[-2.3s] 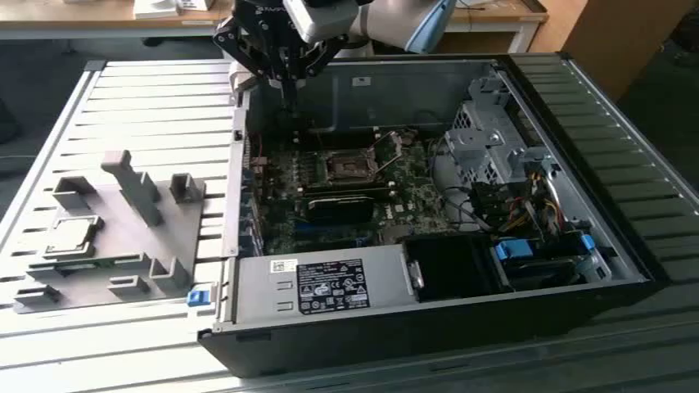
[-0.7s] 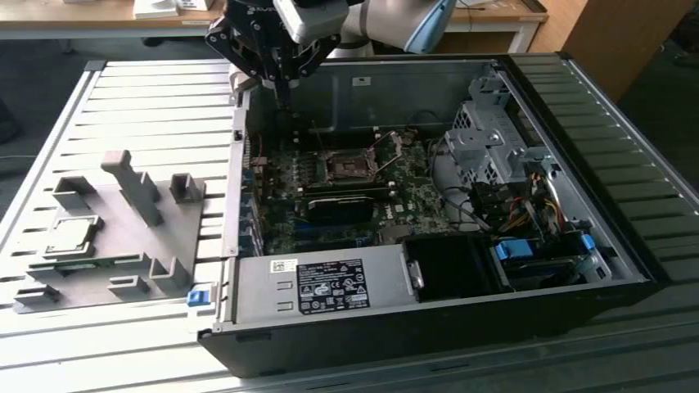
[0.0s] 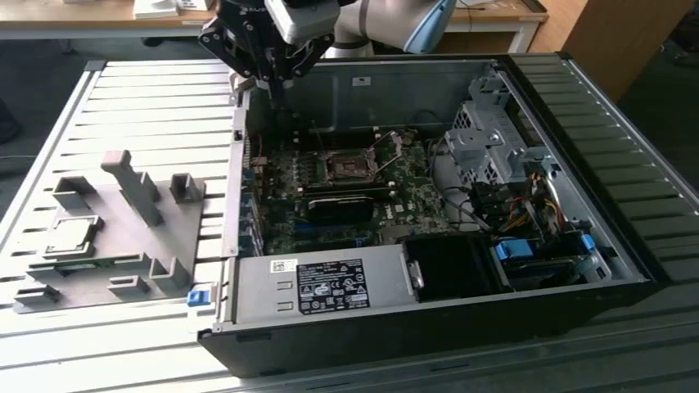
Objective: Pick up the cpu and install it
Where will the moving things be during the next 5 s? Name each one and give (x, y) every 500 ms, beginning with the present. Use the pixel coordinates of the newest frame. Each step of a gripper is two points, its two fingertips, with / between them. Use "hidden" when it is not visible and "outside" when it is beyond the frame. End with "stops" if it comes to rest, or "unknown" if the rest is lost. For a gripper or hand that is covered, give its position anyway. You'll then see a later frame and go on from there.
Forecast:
gripper: (283, 119)/(282, 119) (280, 120)/(279, 120) (275, 120)/(274, 120) (269, 121)/(269, 121) (265, 121)/(264, 121) (261, 122)/(260, 122) (257, 122)/(256, 122) (254, 123)/(253, 123) (252, 123)/(251, 123) stops

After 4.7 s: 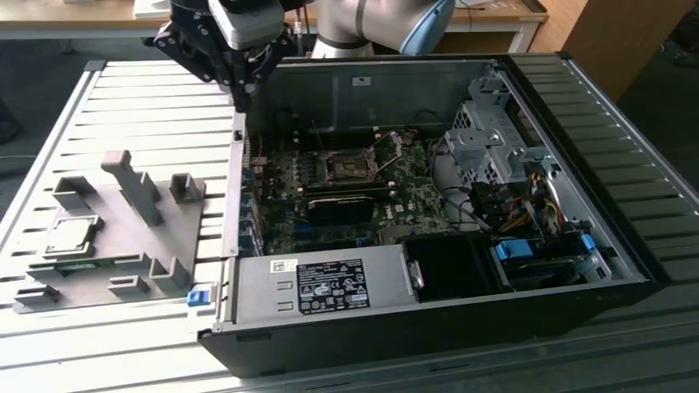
gripper: (249, 124)/(248, 124) (247, 124)/(247, 124) (246, 124)/(245, 124) (244, 125)/(244, 125) (242, 125)/(242, 125) (240, 125)/(240, 125) (237, 126)/(237, 126) (234, 126)/(234, 126) (230, 127)/(230, 127) (226, 127)/(226, 127) (223, 128)/(222, 128)

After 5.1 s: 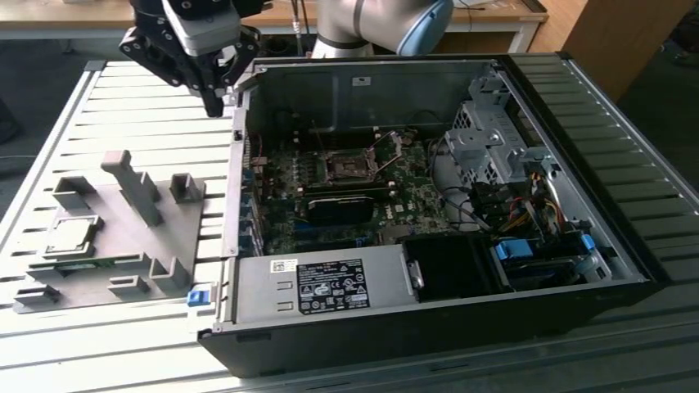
gripper: (222, 128)/(222, 128) (219, 129)/(218, 129) (215, 129)/(214, 129) (211, 130)/(211, 130) (208, 130)/(207, 130) (204, 131)/(203, 131) (199, 131)/(198, 131) (194, 132)/(194, 132) (189, 132)/(189, 132) (185, 133)/(185, 133) (181, 134)/(181, 134)

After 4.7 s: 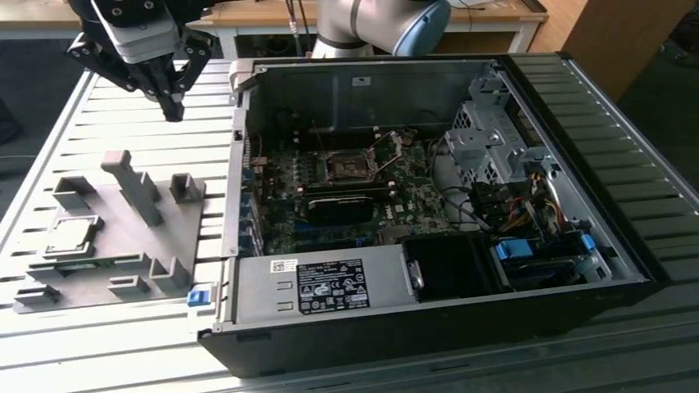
gripper: (184, 133)/(183, 133) (179, 134)/(179, 134) (173, 135)/(172, 135) (167, 136)/(166, 136) (161, 137)/(161, 137) (155, 138)/(155, 138) (150, 138)/(149, 138) (144, 139)/(144, 139) (138, 140)/(137, 140) (130, 142)/(129, 142) (121, 143)/(121, 143)

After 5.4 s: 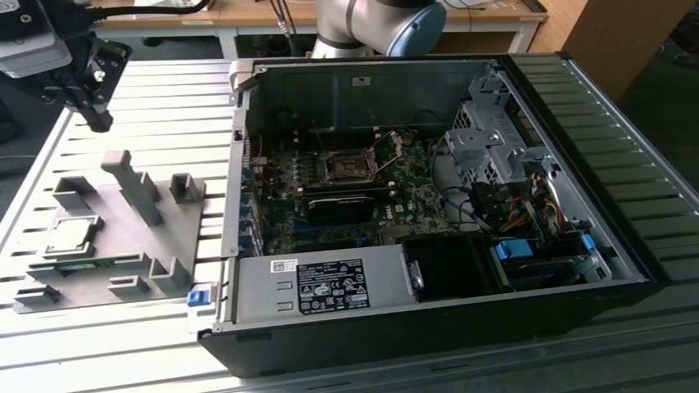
gripper: (115, 144)/(114, 144) (106, 145)/(106, 145) (98, 146)/(98, 146) (92, 147)/(92, 147) (88, 148)/(87, 148) (82, 150)/(81, 150) (76, 151)/(75, 151) (71, 152)/(71, 152) (67, 153)/(66, 153) (60, 154)/(59, 154) (49, 156)/(48, 156)

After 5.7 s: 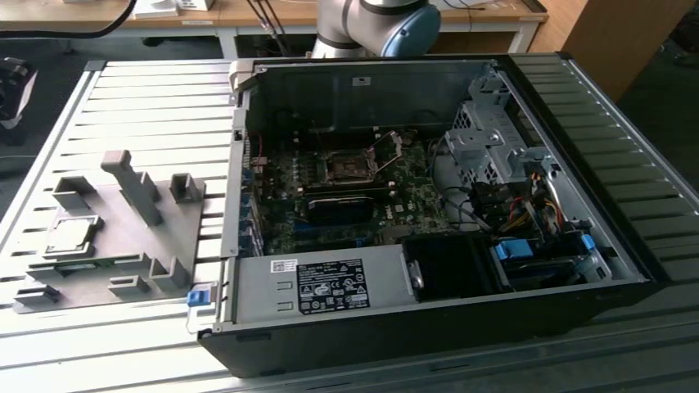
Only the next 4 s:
gripper: (33, 159)/(32, 159) (23, 161)/(23, 161) (18, 162)/(18, 162) (16, 164)/(15, 164) (16, 165)/(15, 165) (16, 165)/(16, 165) stops

